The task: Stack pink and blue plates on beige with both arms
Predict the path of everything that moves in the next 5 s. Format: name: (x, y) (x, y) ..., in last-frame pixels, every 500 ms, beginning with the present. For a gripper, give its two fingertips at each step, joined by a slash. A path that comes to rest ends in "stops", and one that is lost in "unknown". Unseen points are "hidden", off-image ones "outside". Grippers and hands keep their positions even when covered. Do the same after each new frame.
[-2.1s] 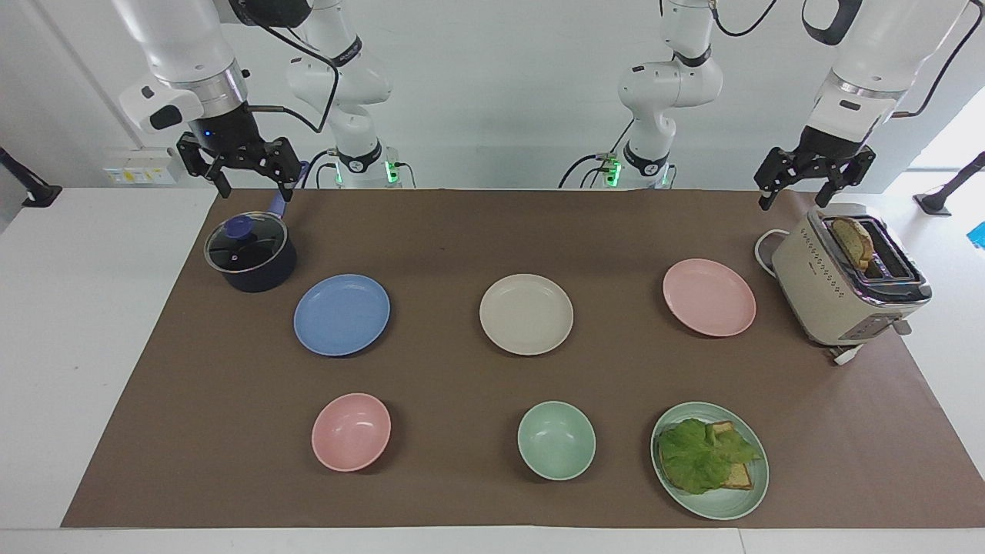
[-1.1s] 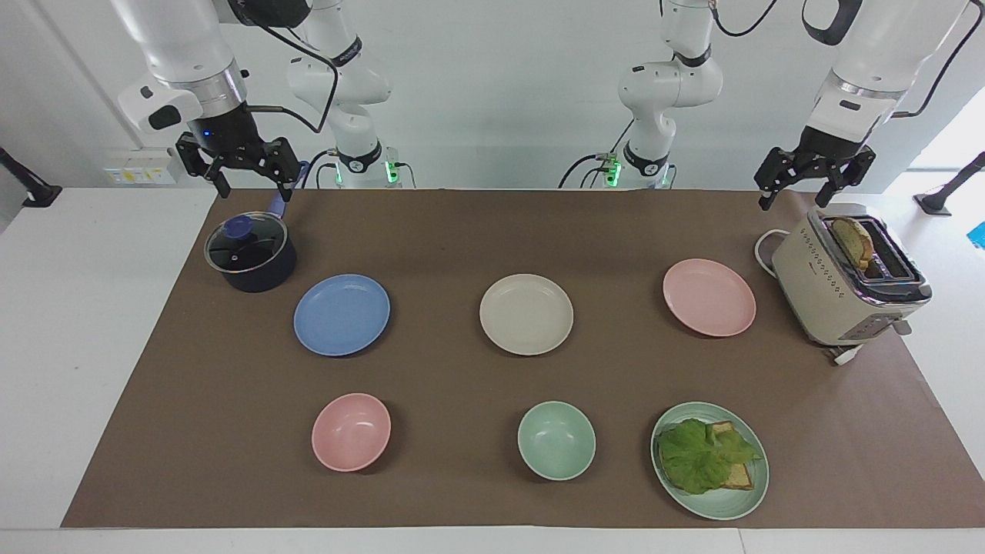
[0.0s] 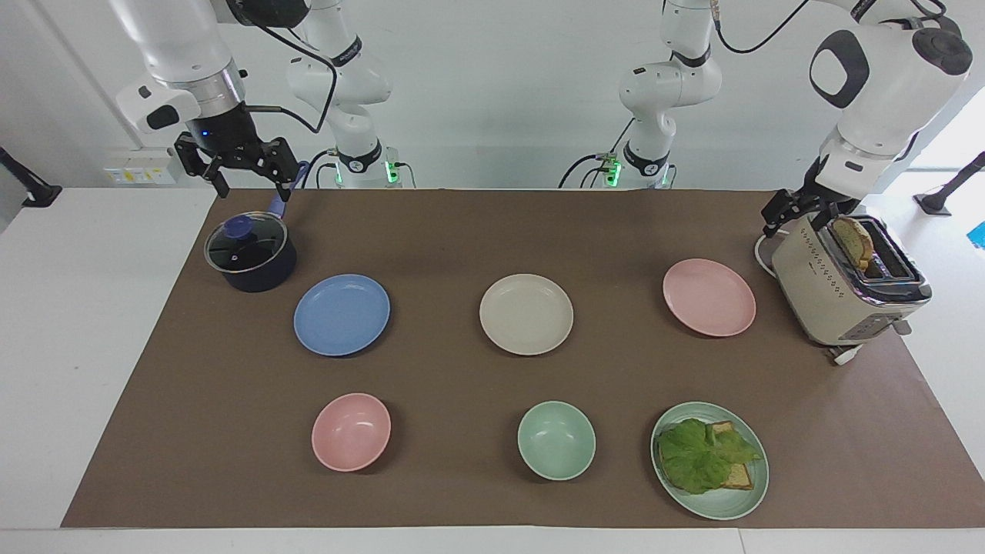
pink plate: (709, 297) (709, 297) (709, 297) (709, 297) (709, 297) (707, 298) (703, 299) (698, 284) (642, 272) (560, 268) (544, 298)
robot's left gripper: (771, 232)/(815, 226) (737, 281)/(777, 277) (730, 297)/(768, 293) (730, 295)/(768, 291) (738, 295)/(765, 292) (733, 300)/(755, 298) (743, 299)/(745, 298) (746, 282)/(748, 282) (694, 261)/(697, 261) (609, 263)/(611, 263) (590, 293)/(592, 293)

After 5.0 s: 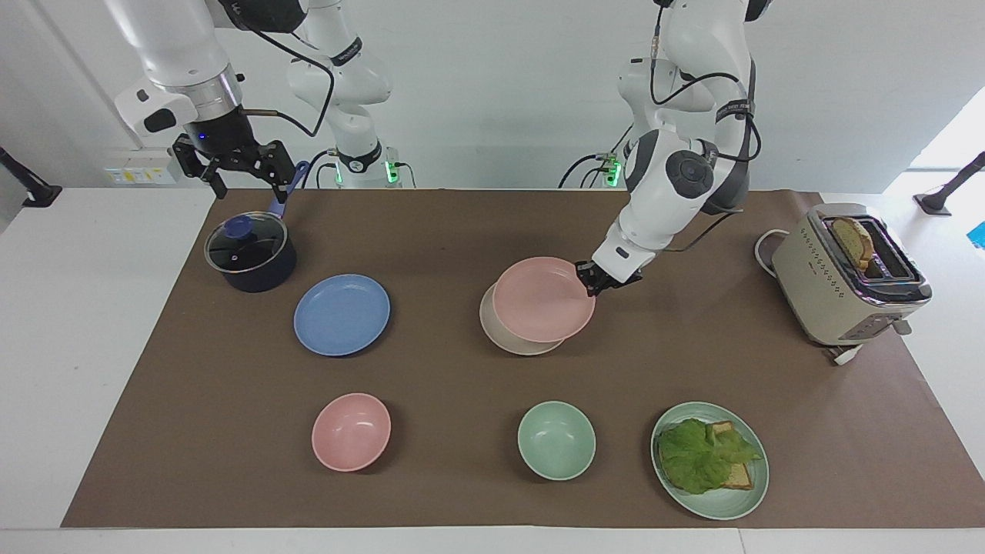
pink plate: (543, 299) (530, 309) stops
robot's left gripper: (590, 293)/(592, 293) (575, 304)/(577, 304) (575, 306)/(578, 306) (561, 304)/(587, 305) (613, 312)/(655, 311) (704, 302)/(749, 302) (756, 273)/(806, 274) (769, 238)/(821, 237) stops
robot's right gripper: (224, 194)/(281, 199) (226, 193)/(282, 198) (226, 193)/(282, 198) (226, 193)/(282, 198) (226, 193)/(282, 198) (226, 193)/(282, 198) (220, 198)/(277, 203) (228, 246)/(282, 250) (246, 299)/(295, 302) (271, 319)/(315, 320) (273, 325)/(315, 323)

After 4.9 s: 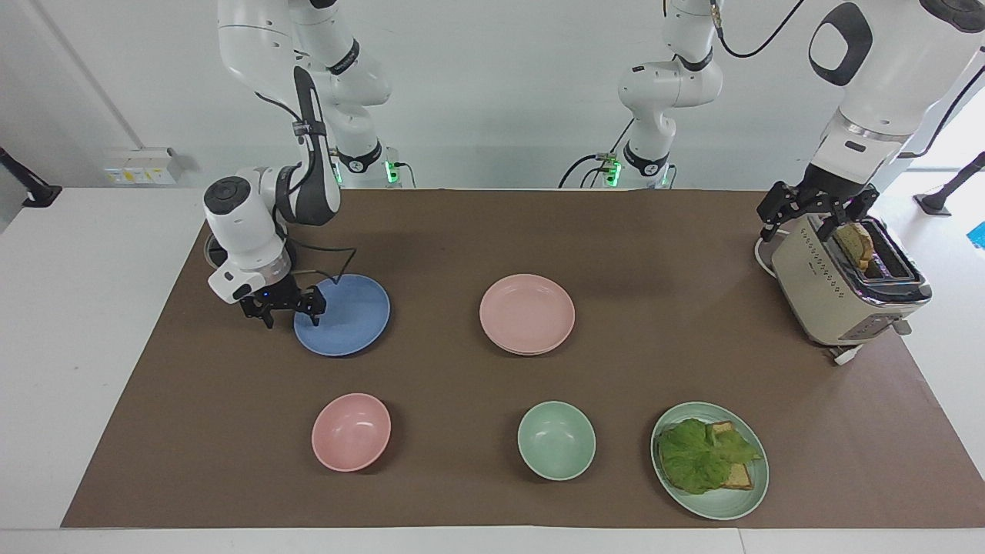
blue plate: (342, 314) (342, 314) (343, 315) (349, 317) (369, 316) (423, 309) (482, 296) (505, 297) (515, 302) (520, 307) (524, 308)
robot's right gripper: (271, 325)/(314, 323) (279, 324)/(318, 322) (297, 325)/(311, 324) (301, 323)/(307, 323) (319, 316)/(322, 316) (376, 310)/(379, 309) (435, 296)/(438, 295) (465, 296)/(468, 296) (472, 304)/(474, 304) (476, 309)/(478, 309) (480, 310)/(482, 310)

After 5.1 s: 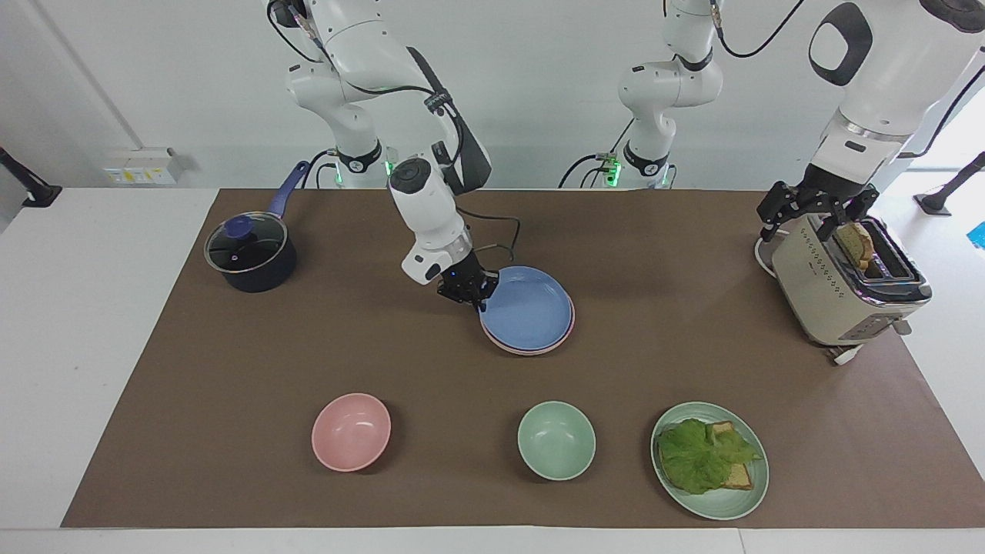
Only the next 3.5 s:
robot's right gripper: (480, 310)/(482, 310) (471, 311)/(493, 308) (453, 299)/(494, 295) (350, 275)/(394, 279) (283, 221)/(330, 229) (251, 198)/(302, 208) (246, 205)/(299, 214) (245, 207)/(299, 213)

